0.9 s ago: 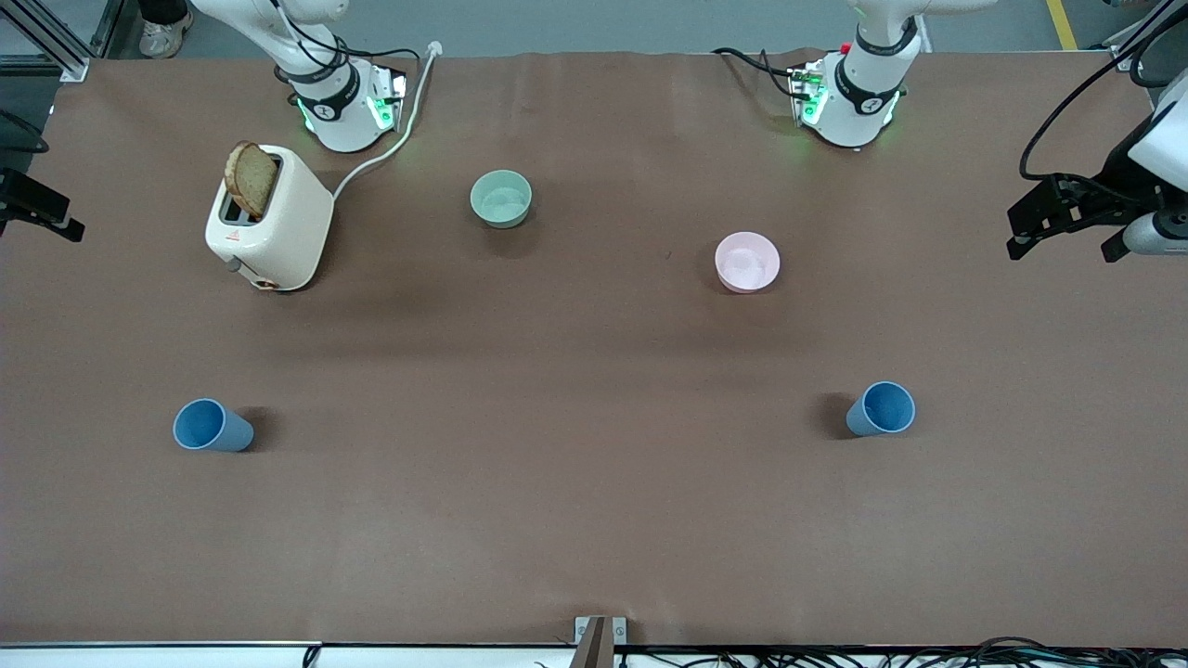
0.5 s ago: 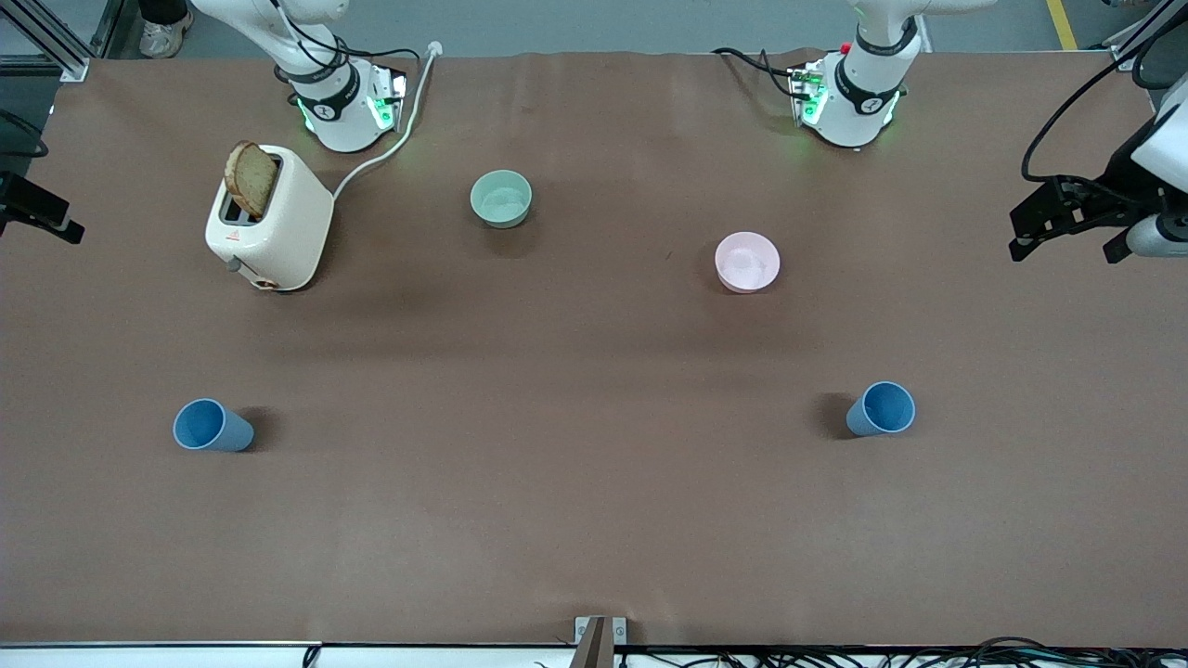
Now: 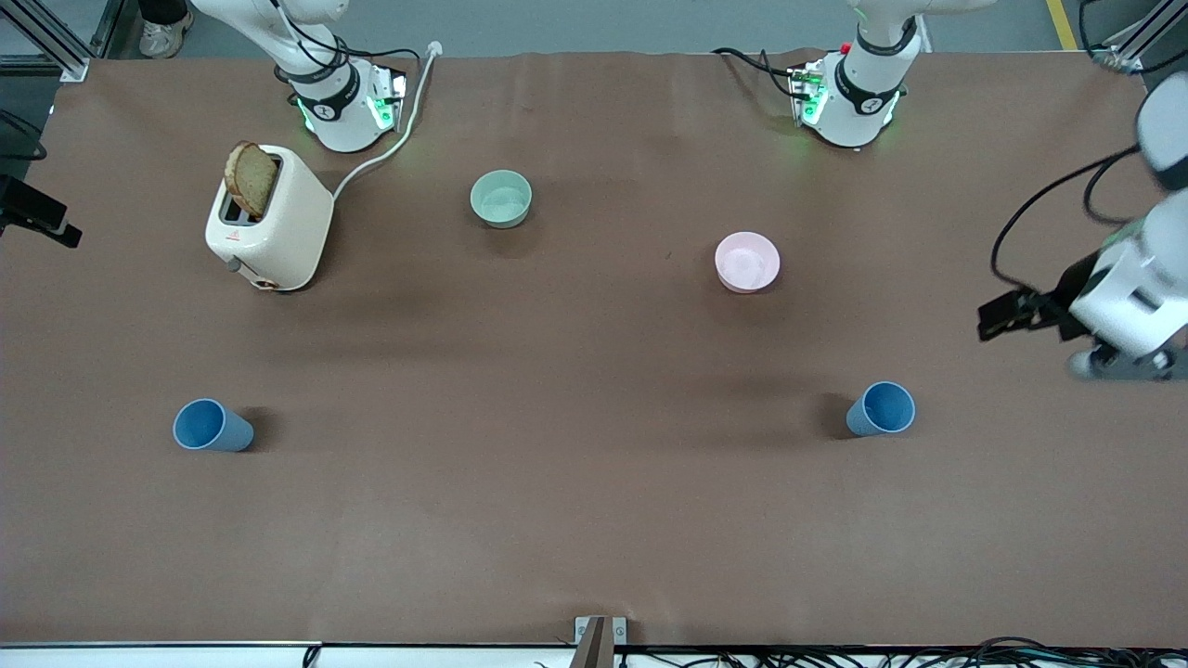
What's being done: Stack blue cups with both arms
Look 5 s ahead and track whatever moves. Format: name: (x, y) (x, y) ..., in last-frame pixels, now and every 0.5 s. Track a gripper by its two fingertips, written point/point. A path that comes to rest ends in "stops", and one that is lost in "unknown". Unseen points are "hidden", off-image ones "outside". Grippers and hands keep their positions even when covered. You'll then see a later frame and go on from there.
blue cup: (212, 427) (212, 427) (212, 427) (212, 427) (213, 425) (130, 385) (110, 292) (111, 241) stops
blue cup: (882, 410) (882, 410) (882, 410) (882, 410) (882, 410) (882, 410) (883, 408) (867, 404) (789, 379) (658, 334) (602, 325)
robot's left gripper: (981, 335)/(1055, 335) (922, 386)/(983, 392) (916, 397)/(969, 405) (906, 398)/(955, 406) (897, 406)/(944, 414) (899, 408)/(934, 414) (904, 410)/(915, 412) (901, 412)/(904, 413) (805, 383)/(809, 383) (672, 325)/(675, 325) (616, 314)/(619, 314)
robot's right gripper: outside/(75, 242) (29, 351)/(96, 354) (123, 420)/(174, 421) (173, 420)/(206, 420) (186, 423)/(189, 423) (95, 386)/(99, 386) (47, 267)/(51, 266) (91, 229)/(95, 229) (84, 229)/(88, 229) stops

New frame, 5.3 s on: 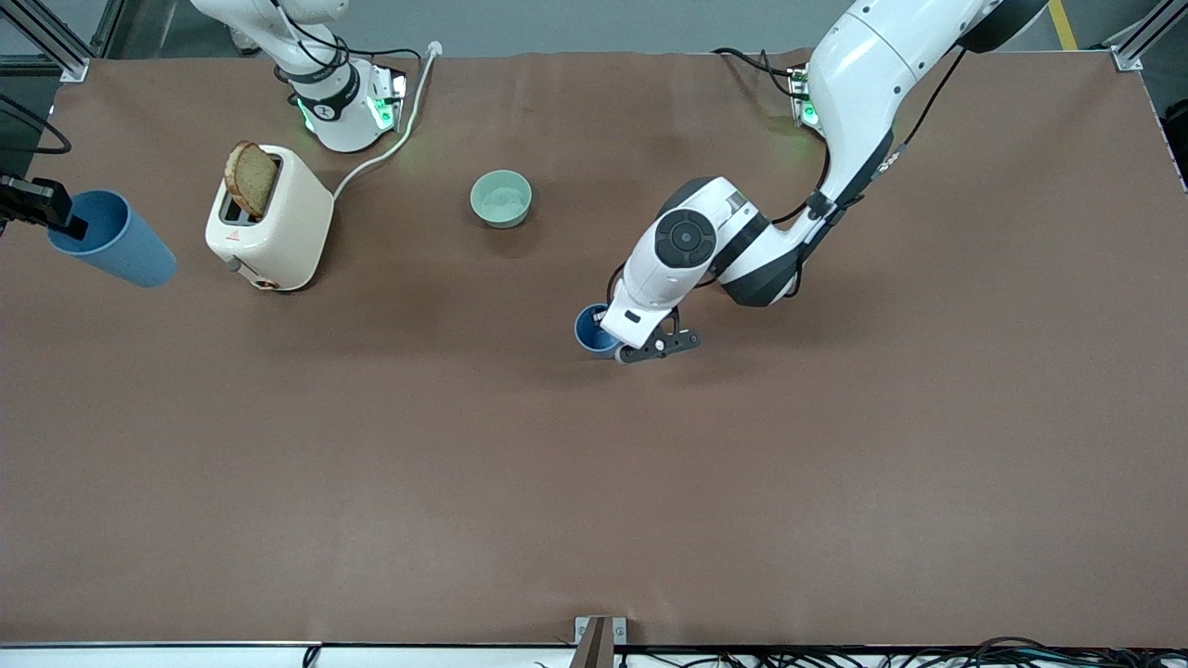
blue cup: (111, 238) (128, 241) (300, 274) (441, 298) (512, 303) (583, 309) (601, 320) stops
robot's left gripper: (615, 326)/(622, 325) (607, 346)/(648, 336) (737, 361)/(802, 348) (875, 376)/(952, 369) (949, 315)/(1038, 310) (1009, 270)/(1097, 272) (993, 223)/(1079, 228) (982, 209)/(1063, 219) (977, 213)/(1058, 223) (974, 229)/(1054, 239) (974, 233)/(1053, 239)
robot's right gripper: (79, 230)/(83, 231) (87, 233)/(91, 233) (231, 255)/(235, 255) (441, 297)/(445, 298) (534, 305)/(537, 305) (568, 301)/(571, 302) (579, 302)/(582, 303) (570, 303)/(593, 307) (393, 329)/(451, 346) (205, 281)/(270, 300) (69, 220)/(142, 231)

